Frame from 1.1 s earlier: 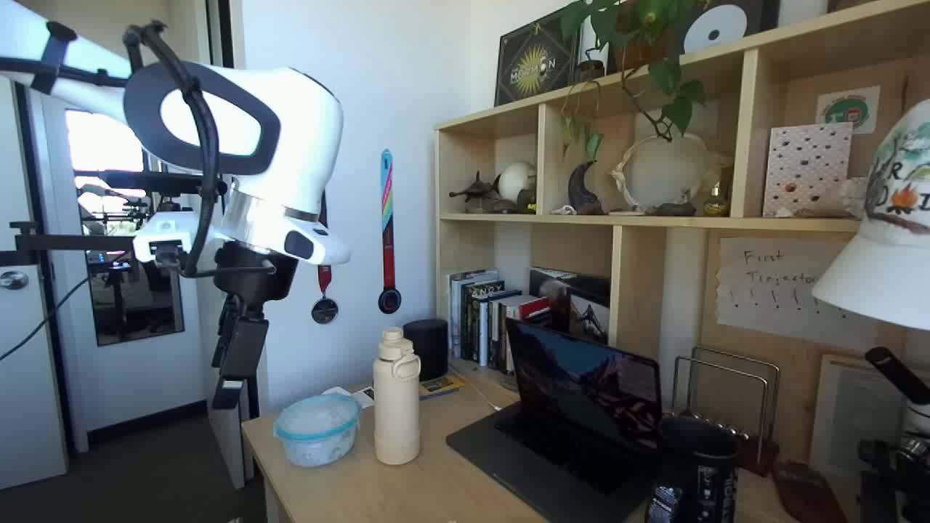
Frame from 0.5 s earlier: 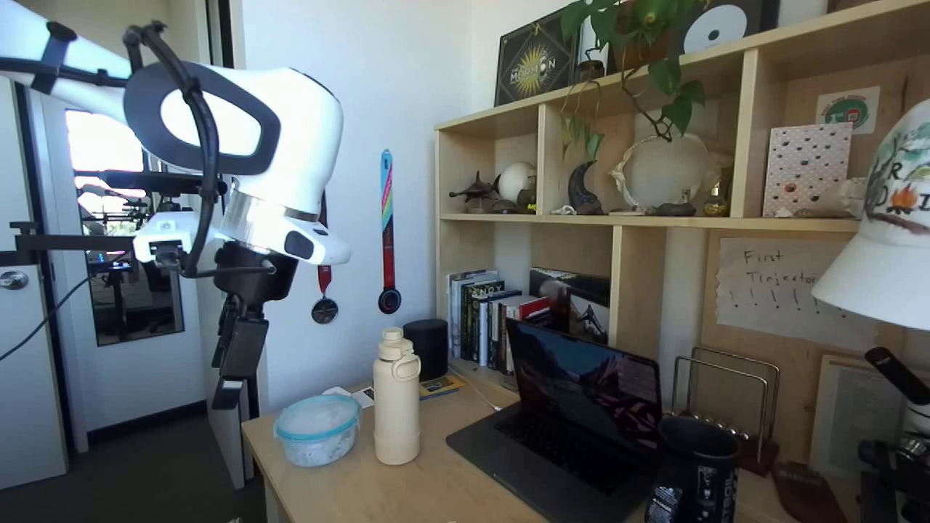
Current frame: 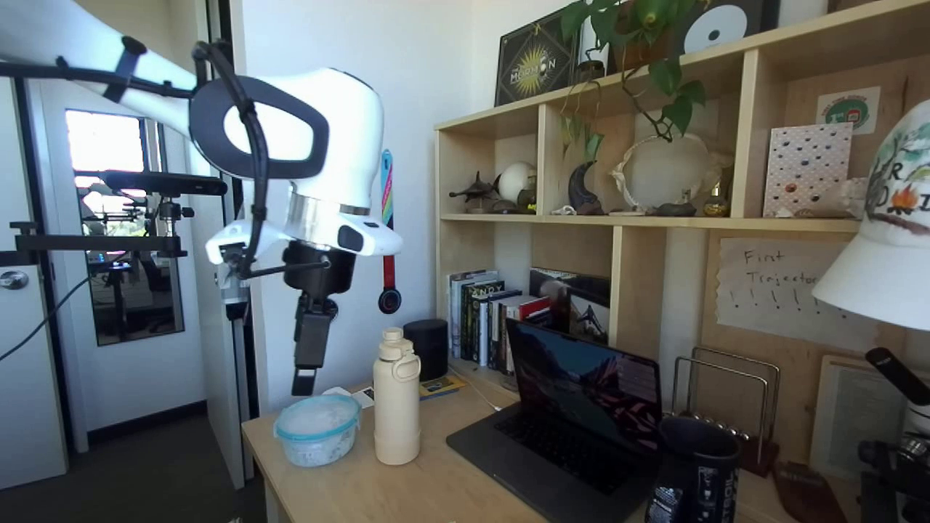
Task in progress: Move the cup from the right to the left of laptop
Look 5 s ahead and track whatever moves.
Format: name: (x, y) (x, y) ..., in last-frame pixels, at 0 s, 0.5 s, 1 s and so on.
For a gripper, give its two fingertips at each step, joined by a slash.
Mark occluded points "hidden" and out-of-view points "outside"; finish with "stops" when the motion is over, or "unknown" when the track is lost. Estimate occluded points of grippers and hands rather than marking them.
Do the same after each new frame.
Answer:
gripper: (301, 393)/(301, 358) (423, 356)/(420, 327) (499, 339)/(494, 311) (554, 357)/(550, 325) (588, 379)/(586, 343) (587, 392)/(586, 355) (612, 425)/(609, 384) (653, 438)/(646, 395) (680, 468)/(671, 422) (686, 483)/(679, 445) (683, 476)/(682, 467)

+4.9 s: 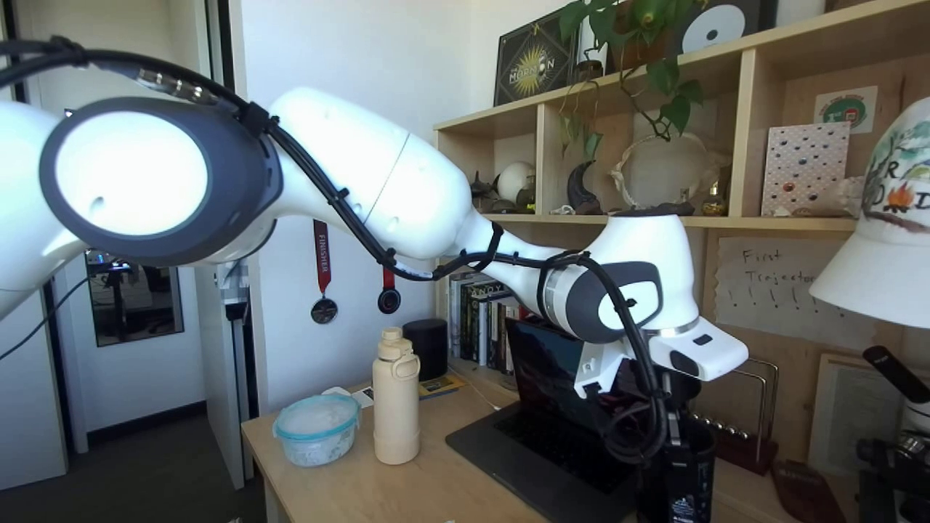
black mug: (677, 478) (670, 466) (606, 413) (537, 357) (478, 324) (446, 352) (446, 376) stops
gripper: (684, 478)/(681, 465) (677, 462)/(676, 458) (601, 351)/(601, 349) (521, 295)/(521, 294) (486, 301)/(485, 300) (461, 333)/(459, 332) (460, 359)/(458, 358) (467, 359)/(459, 352) (478, 327)/(460, 314) (505, 285)/(489, 273) (523, 270)/(512, 258)

